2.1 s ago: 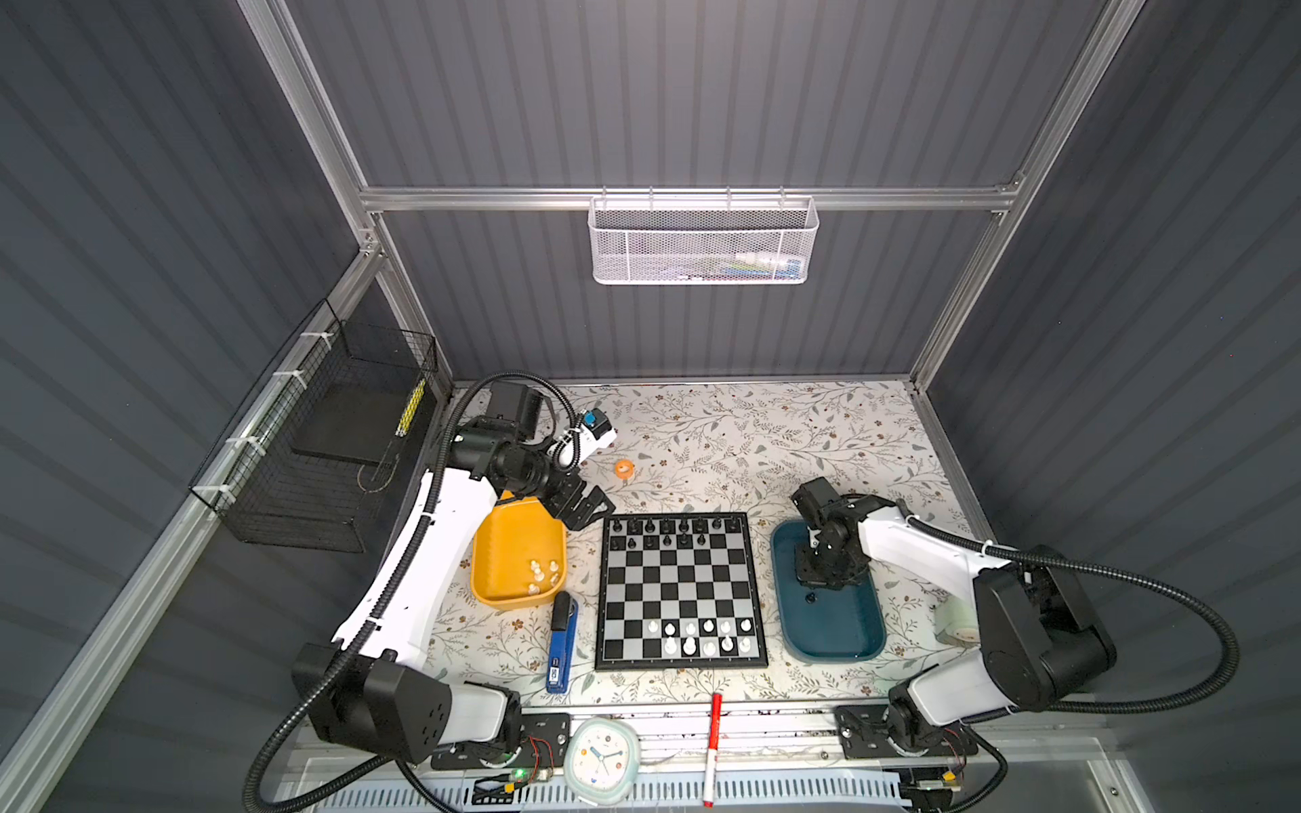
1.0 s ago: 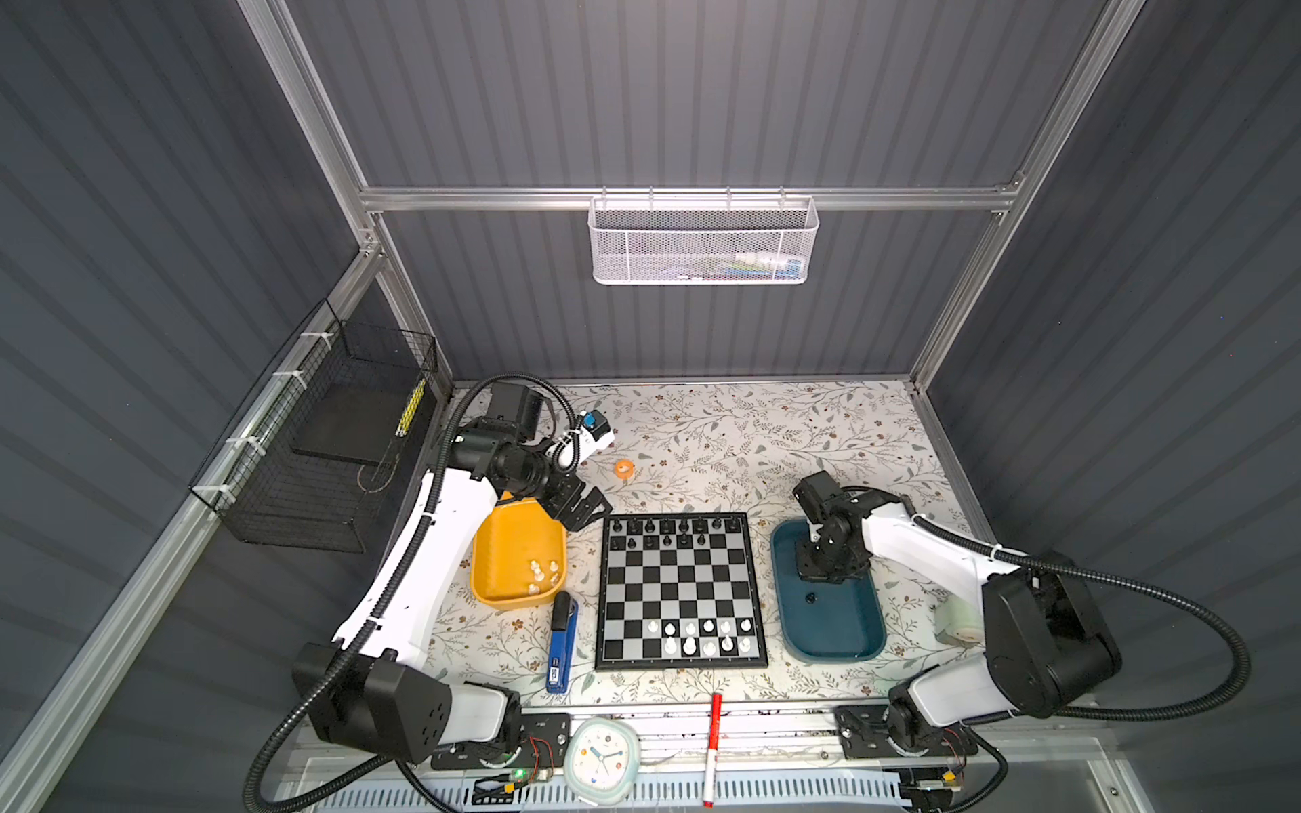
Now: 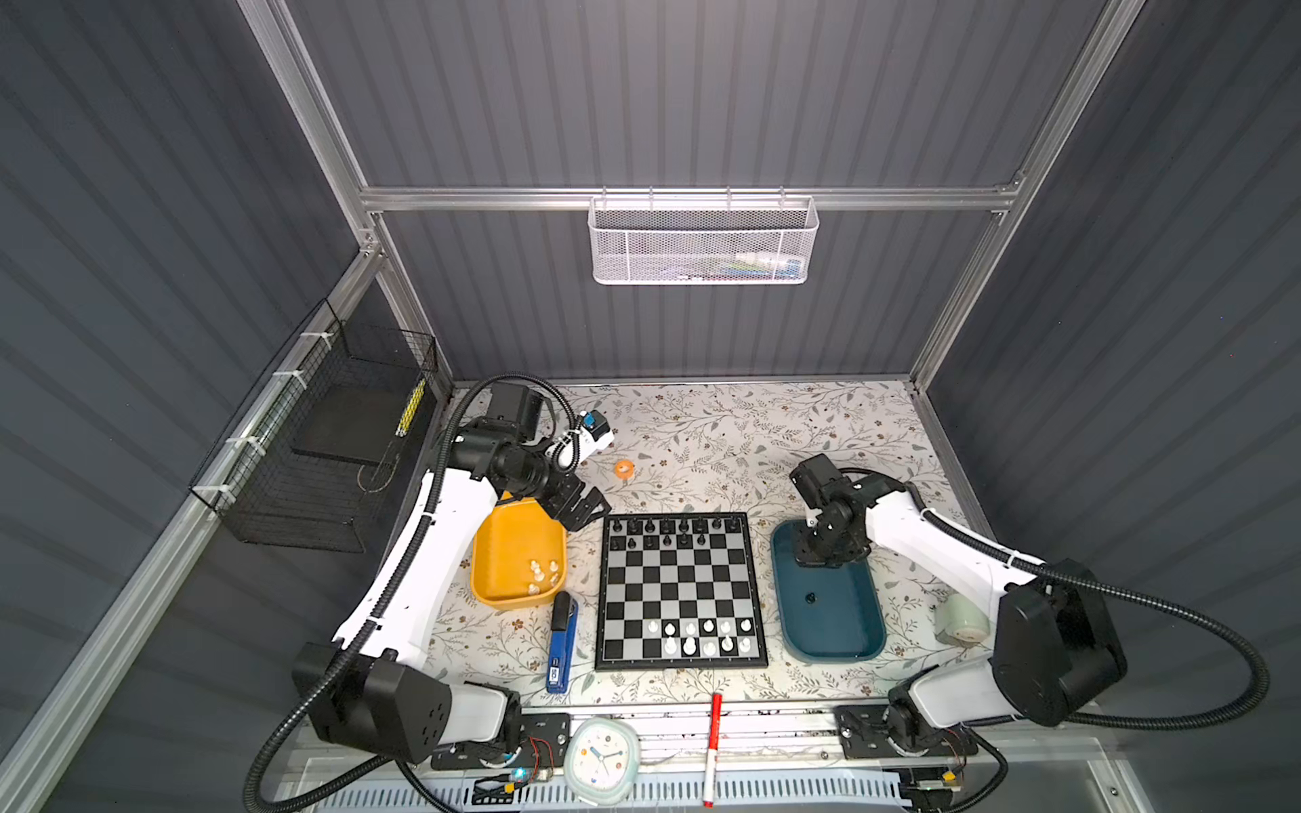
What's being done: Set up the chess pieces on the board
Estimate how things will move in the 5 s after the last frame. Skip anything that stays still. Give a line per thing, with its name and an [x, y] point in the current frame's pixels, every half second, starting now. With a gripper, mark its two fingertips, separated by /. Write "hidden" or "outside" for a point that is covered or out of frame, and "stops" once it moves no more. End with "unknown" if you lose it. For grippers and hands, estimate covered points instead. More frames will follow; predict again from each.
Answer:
robot's right gripper: [807, 560]/[812, 561] [805, 554]/[810, 554] [805, 551]/[811, 551] [799, 539]/[804, 539] [769, 521]/[774, 521] [736, 523]/[740, 522] [721, 531]/[726, 530] [716, 532]/[721, 531] stops

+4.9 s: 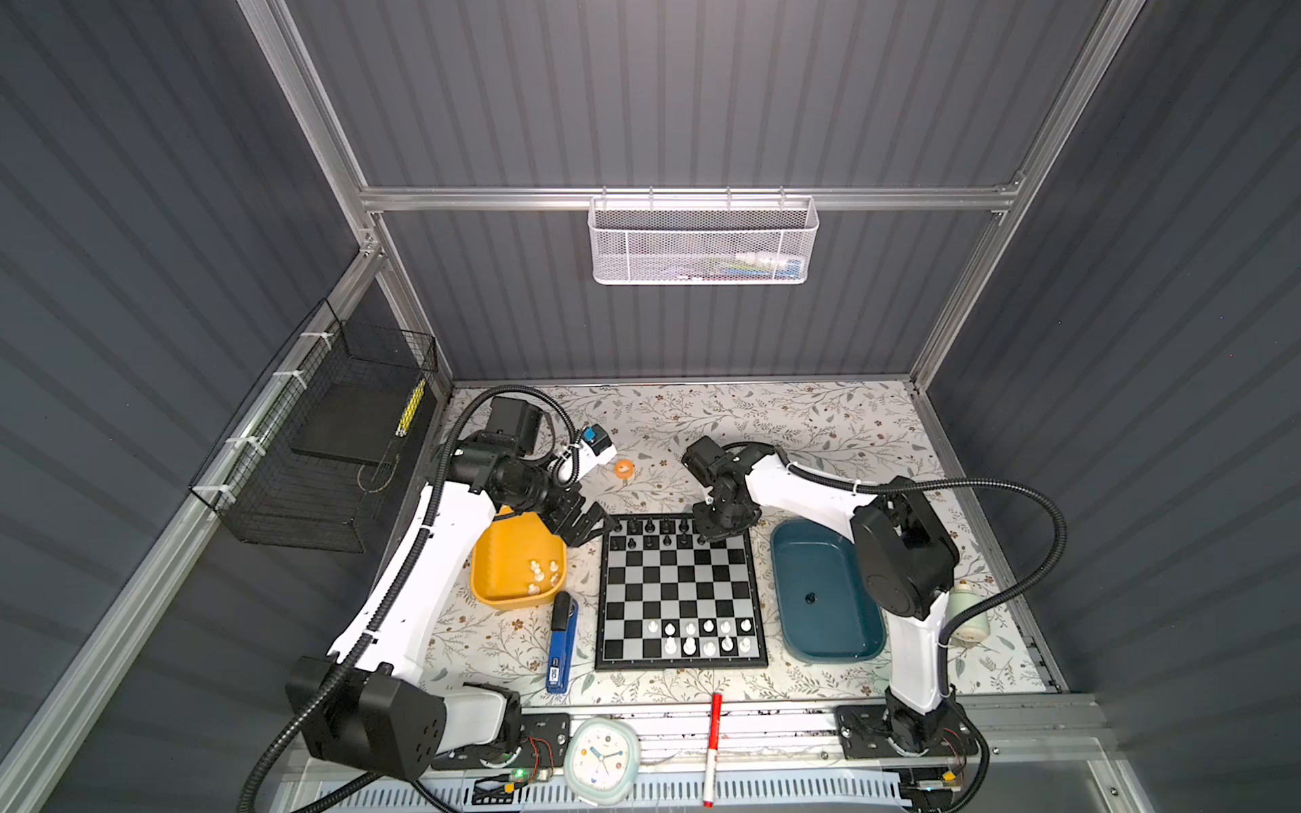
robot's right gripper: [712, 536]/[718, 534] [711, 536]/[719, 534] [710, 533]/[720, 531] [712, 532]/[723, 530] [738, 538]/[750, 535] [821, 590]/[835, 591] [809, 590]/[823, 592] [806, 593]/[819, 595] stops

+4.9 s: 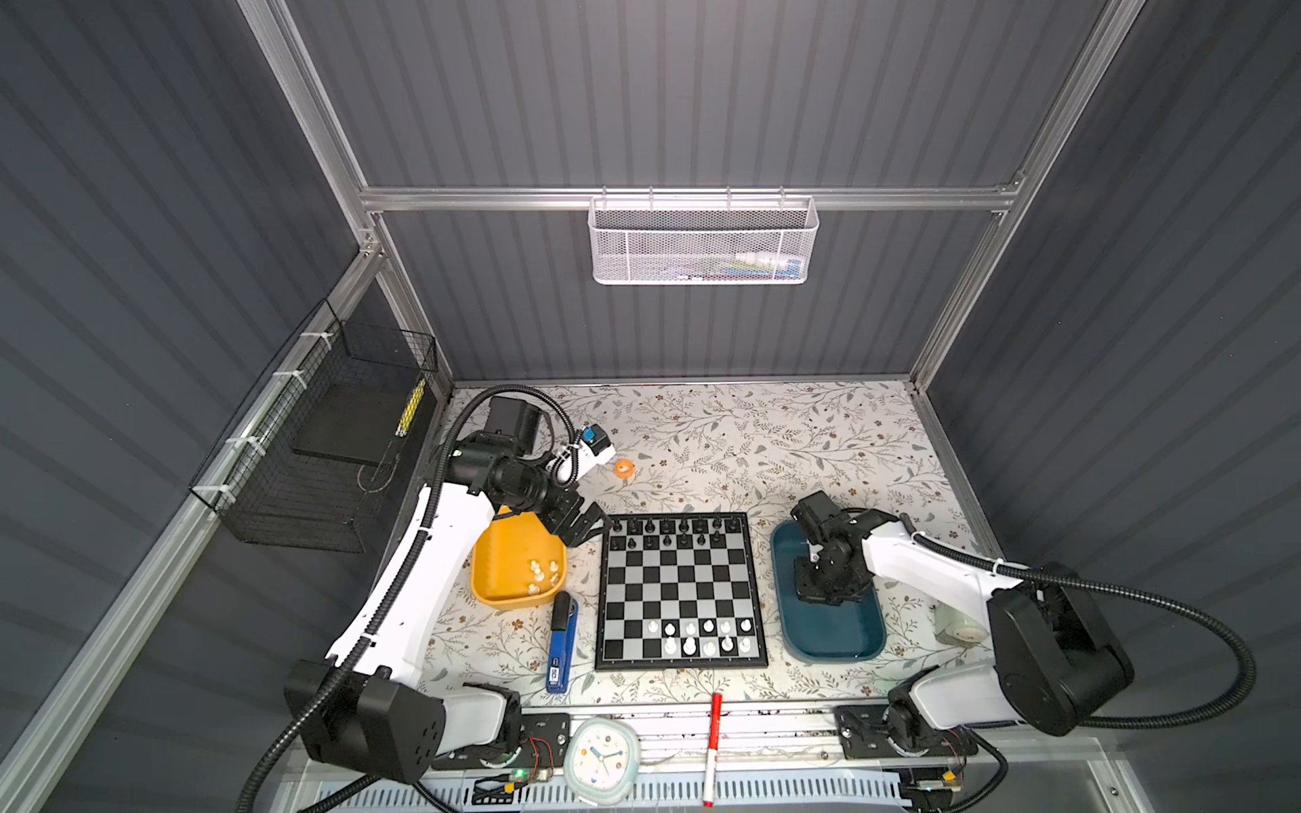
robot's right gripper: [809, 598]/[814, 598] [810, 591]/[815, 591] [807, 571]/[812, 572] [796, 547]/[801, 547] [762, 525]/[768, 525] [740, 528]/[745, 527] [731, 530]/[736, 529] stops

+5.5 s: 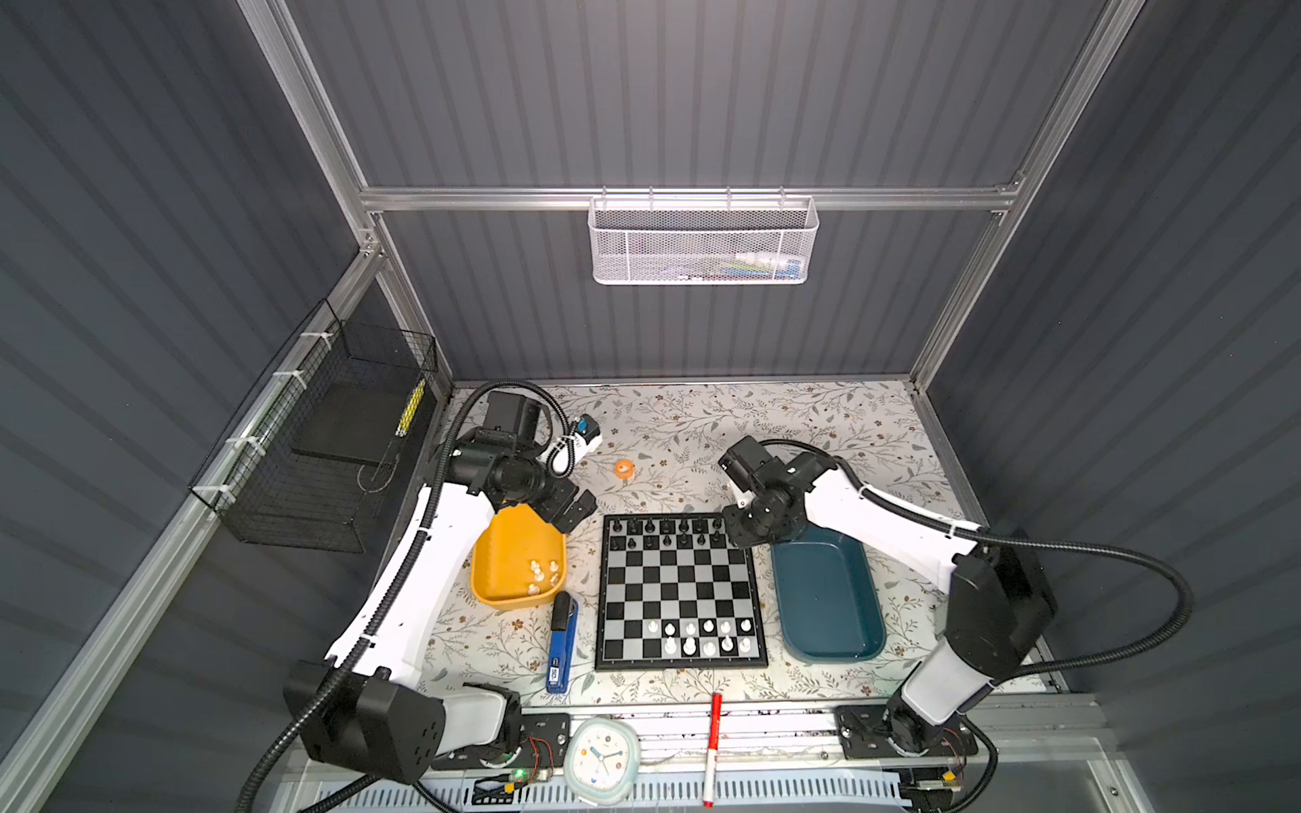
robot's left gripper: [555, 473]/[593, 509] [528, 453]/[575, 484] [514, 462]/[564, 489] [496, 479]/[545, 501] [506, 511]/[545, 526] [507, 530]/[541, 538] [509, 512]/[540, 527] [511, 528]/[538, 545] [512, 543]/[537, 554] [517, 549]/[539, 556] [518, 561]/[538, 567]
robot's right gripper: [733, 539]/[746, 536] [722, 547]/[734, 543] [729, 531]/[740, 527] [692, 489]/[702, 484] [697, 461]/[707, 458] [700, 489]/[709, 486] [695, 471]/[704, 468] [710, 452]/[719, 452] [713, 452]/[723, 453] [710, 445]/[719, 446] [712, 440]/[721, 441]

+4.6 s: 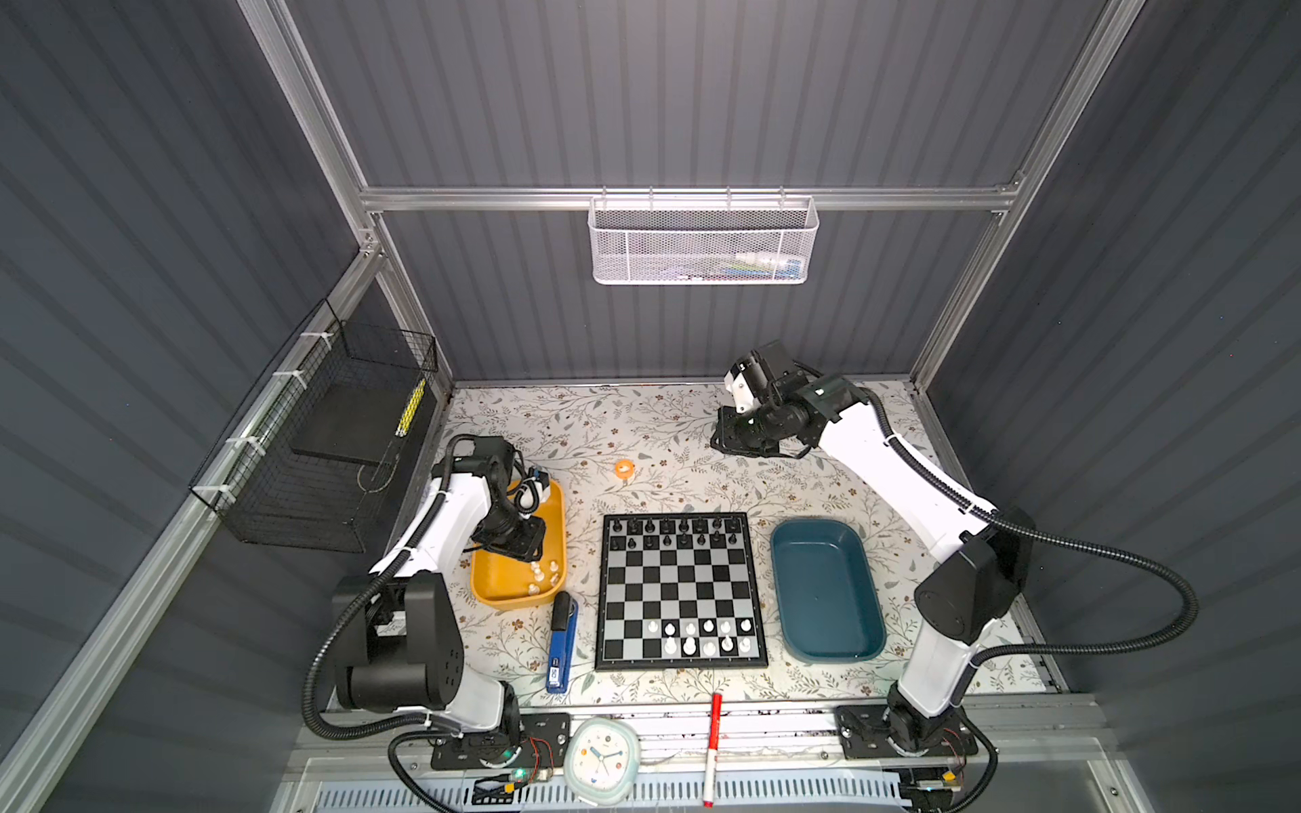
robot's left gripper: [518, 551]/[539, 557] [519, 563]/[539, 569] [524, 567]/[541, 573] [530, 570]/[546, 576] stops

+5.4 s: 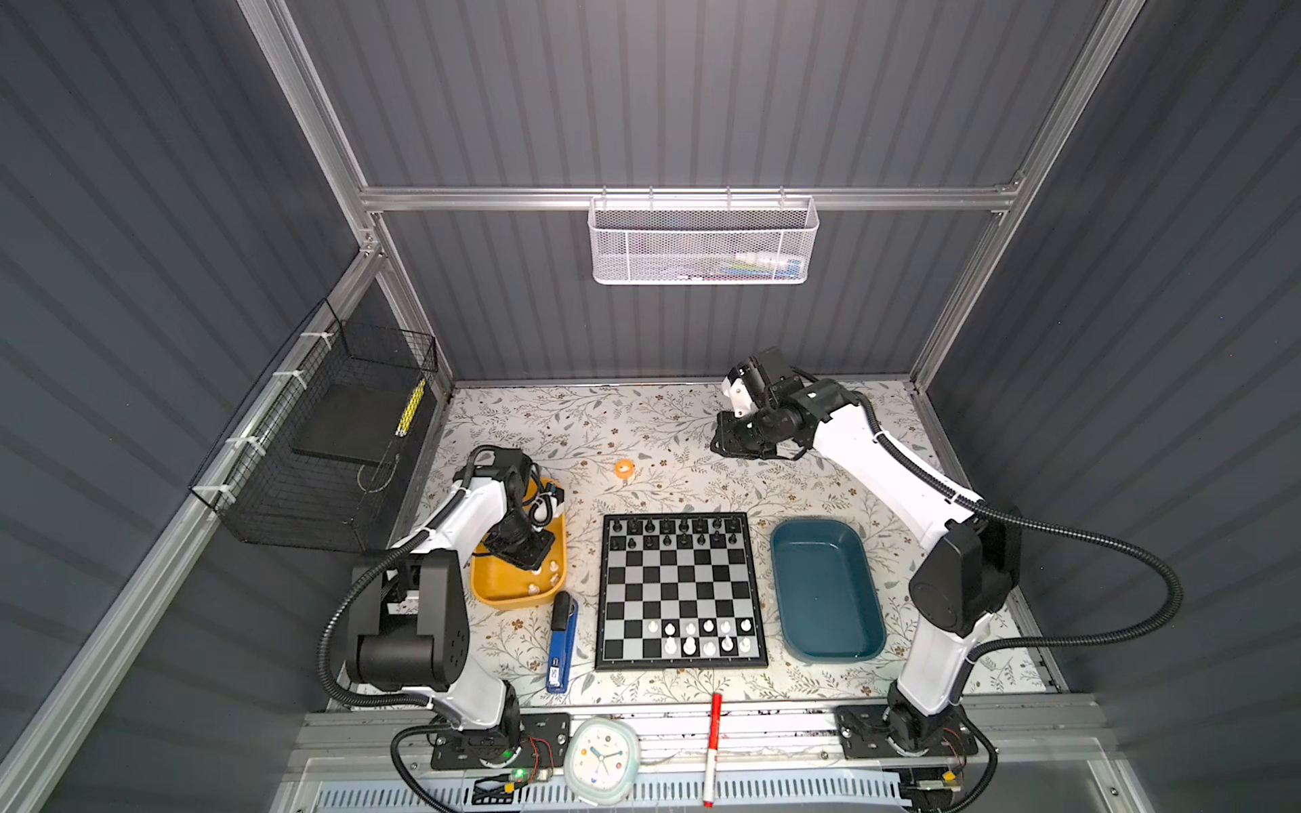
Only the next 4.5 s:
robot's left gripper: [533, 565]/[538, 567] [532, 542]/[536, 545] [552, 522]/[556, 525] [583, 512]/[586, 516] [609, 500]/[612, 504] [604, 519]/[607, 523] [598, 547]/[601, 551] [592, 578]/[594, 583] [602, 608]/[603, 613] [607, 628]/[607, 634]
robot's right gripper: [711, 447]/[719, 448] [710, 449]/[718, 450] [716, 446]/[724, 447] [724, 446]/[732, 446] [733, 464]/[741, 463] [745, 464]/[753, 464] [747, 492]/[755, 491] [742, 514]/[750, 514] [731, 520]/[739, 519] [737, 527]/[745, 526]

